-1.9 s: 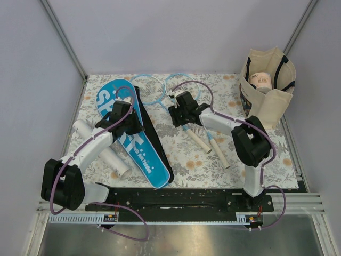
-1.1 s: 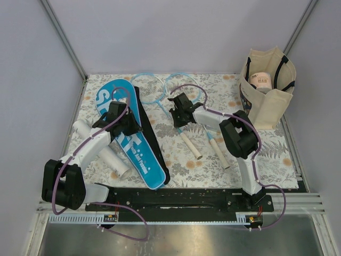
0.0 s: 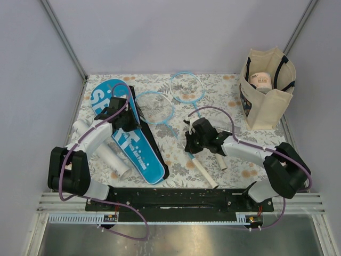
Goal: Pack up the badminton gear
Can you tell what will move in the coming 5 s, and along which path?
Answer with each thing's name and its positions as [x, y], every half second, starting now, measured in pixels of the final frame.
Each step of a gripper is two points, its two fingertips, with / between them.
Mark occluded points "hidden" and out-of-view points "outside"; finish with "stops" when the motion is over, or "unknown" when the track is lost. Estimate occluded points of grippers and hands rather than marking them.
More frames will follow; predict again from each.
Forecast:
blue SPORT racket cover: [129, 131] [134, 131] [139, 136] [143, 137] [146, 134] [146, 134] [148, 134] [150, 133] [153, 134] stops
light blue badminton racket: [177, 140] [173, 144] [167, 140] [161, 134] [158, 130] [157, 130] [157, 130] [157, 130] hidden hidden hidden
robot's left gripper: [140, 127]/[140, 127] [146, 126]/[146, 126] [153, 134]/[153, 134] [157, 137]/[157, 137] [154, 139]/[157, 137] [150, 154]/[158, 152] [154, 155]/[154, 155] [160, 152]/[160, 152] [160, 150]/[160, 150] [160, 153]/[160, 153] [161, 154]/[161, 154]
robot's right gripper: [186, 150]/[186, 150] [181, 155]/[181, 155] [174, 149]/[174, 149] [165, 139]/[165, 139] [162, 137]/[162, 137] [161, 136]/[161, 136] [160, 137]/[160, 137] [159, 138]/[159, 138] [158, 139]/[158, 139] [157, 138]/[164, 141] [172, 157]/[174, 157]

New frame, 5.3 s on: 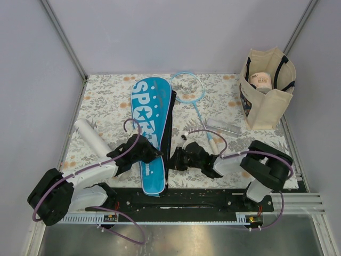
blue SPORT racket cover: [153, 135] [156, 133] [154, 133] [153, 132] [153, 132] [153, 132] [152, 131] [151, 131] [150, 129] stops
light blue badminton racket: [200, 121] [200, 121] [200, 121] [200, 121] [200, 121] [199, 121] [197, 124] [195, 130] [196, 138] [192, 148] [179, 149]
robot's left gripper: [162, 153]/[162, 153] [161, 152]/[161, 152] [157, 153]/[157, 153] [155, 152]/[155, 152] [156, 151]/[156, 151] [157, 151]/[157, 151] [155, 148]/[155, 148] [154, 150]/[154, 150] [156, 146]/[156, 146] [159, 143]/[159, 143] [163, 144]/[163, 144]
robot's right gripper: [164, 166]/[165, 166] [156, 166]/[158, 166] [172, 150]/[178, 150] [200, 135]/[208, 135] [200, 134]/[209, 133] [202, 134]/[210, 132] [198, 134]/[203, 134] [196, 137]/[196, 137] [203, 148]/[203, 148] [196, 160]/[196, 160] [187, 161]/[187, 161]

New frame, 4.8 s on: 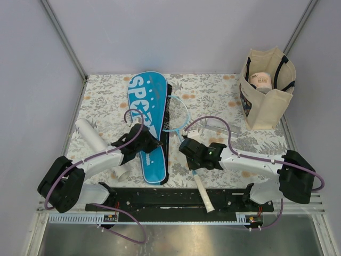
light blue badminton racket: [185, 154] [165, 141] [162, 133] [161, 131] [161, 131] [161, 131] [161, 131] hidden hidden hidden [156, 129]
robot's left gripper: [161, 143]/[161, 143] [165, 145]/[165, 145] [165, 146]/[165, 146] [164, 146]/[164, 146] [164, 147]/[164, 147] [164, 147]/[164, 147] [164, 147]/[164, 147] [164, 146]/[164, 146] [161, 149]/[164, 147] [151, 138]/[158, 133] [132, 143]/[141, 138]
robot's right gripper: [191, 164]/[191, 164] [170, 149]/[170, 149] [166, 138]/[166, 138] [164, 136]/[165, 136] [166, 144]/[173, 144] [171, 165]/[178, 164] [168, 164]/[171, 164] [163, 162]/[166, 162] [160, 159]/[165, 160] [160, 157]/[167, 159] [162, 157]/[168, 158]

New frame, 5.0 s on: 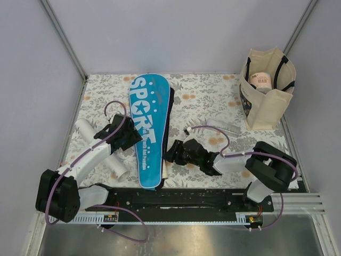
robot's left gripper: [132, 144]/[141, 138] [133, 149]/[142, 144] [136, 153]/[145, 148] [145, 156]/[154, 151] [149, 147]/[160, 144] [141, 163]/[152, 160] [146, 167]/[156, 163] [148, 167]/[157, 163] [148, 166]/[157, 162] [147, 166]/[157, 162] [150, 167]/[160, 164]
robot's right gripper: [162, 156]/[169, 158] [159, 156]/[168, 157] [162, 158]/[162, 158] [172, 158]/[173, 158] [172, 161]/[182, 159] [171, 168]/[181, 168] [169, 166]/[176, 167] [167, 166]/[172, 166] [164, 164]/[169, 166] [163, 165]/[166, 166] [163, 164]/[171, 166]

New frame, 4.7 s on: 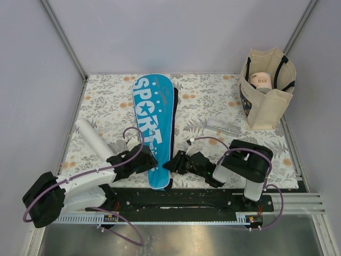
blue SPORT racket cover: [156, 130] [158, 130] [158, 127] [157, 127] [157, 127] [157, 126] [158, 125] [160, 125] [160, 125] [162, 125] [168, 125]
robot's left gripper: [148, 166]/[157, 162] [149, 166]/[159, 162] [148, 160]/[159, 156] [150, 167]/[159, 164] [153, 167]/[162, 164] [156, 168]/[164, 165] [150, 166]/[159, 162] [151, 152]/[162, 150] [146, 147]/[157, 145] [145, 146]/[156, 144] [128, 131]/[138, 125]
robot's right gripper: [162, 165]/[167, 166] [166, 162]/[176, 163] [172, 153]/[182, 154] [170, 161]/[180, 162] [167, 162]/[173, 164] [168, 162]/[171, 163] [172, 157]/[181, 160] [175, 147]/[186, 149] [176, 134]/[187, 136] [175, 132]/[177, 133] [181, 128]/[181, 128]

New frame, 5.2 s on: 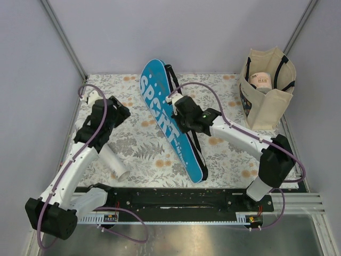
blue SPORT racket cover: [173, 121] [174, 130] [174, 133] [175, 136] [175, 137] [176, 139] [177, 141] [180, 144] stops
robot's left gripper: [117, 117]/[127, 109] [105, 105]/[114, 93] [111, 101]/[118, 88] [119, 97]/[124, 86] [125, 96]/[127, 89] [124, 96]/[124, 96] [124, 103]/[124, 103] [126, 107]/[126, 107] [126, 109]/[126, 109] stops
robot's right gripper: [181, 127]/[181, 127] [183, 143]/[183, 143] [185, 146]/[185, 146] [185, 149]/[185, 149] [184, 149]/[184, 148] [178, 153]/[182, 146] [143, 129]/[152, 124] [138, 122]/[147, 120] [132, 115]/[140, 115] [134, 114]/[134, 114] [138, 117]/[138, 117]

